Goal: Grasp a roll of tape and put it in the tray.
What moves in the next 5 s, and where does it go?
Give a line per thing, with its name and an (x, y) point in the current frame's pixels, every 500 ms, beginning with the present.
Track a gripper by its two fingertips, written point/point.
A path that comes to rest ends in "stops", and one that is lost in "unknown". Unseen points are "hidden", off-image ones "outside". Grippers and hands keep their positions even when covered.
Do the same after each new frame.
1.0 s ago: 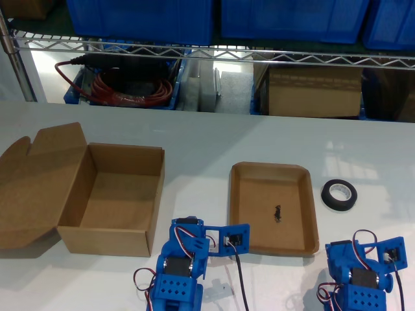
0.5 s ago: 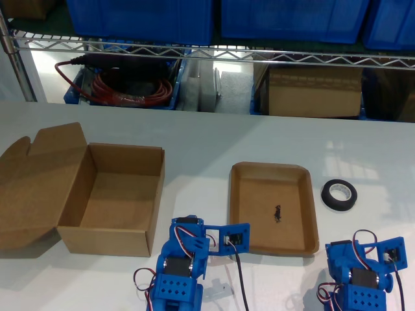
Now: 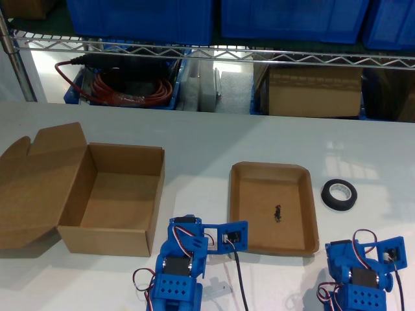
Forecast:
black tape roll: (339, 195) (339, 195) (339, 195) (339, 195) (340, 192) (276, 187) (268, 205) (266, 215) stops
right gripper: (339, 246)/(344, 246) (346, 216)/(352, 216) (350, 196)/(370, 199) (342, 196)/(364, 200) (348, 194)/(357, 195) (284, 186)/(293, 183) (276, 204)/(286, 201) (302, 198)/(318, 194) (346, 245)/(351, 245) stops

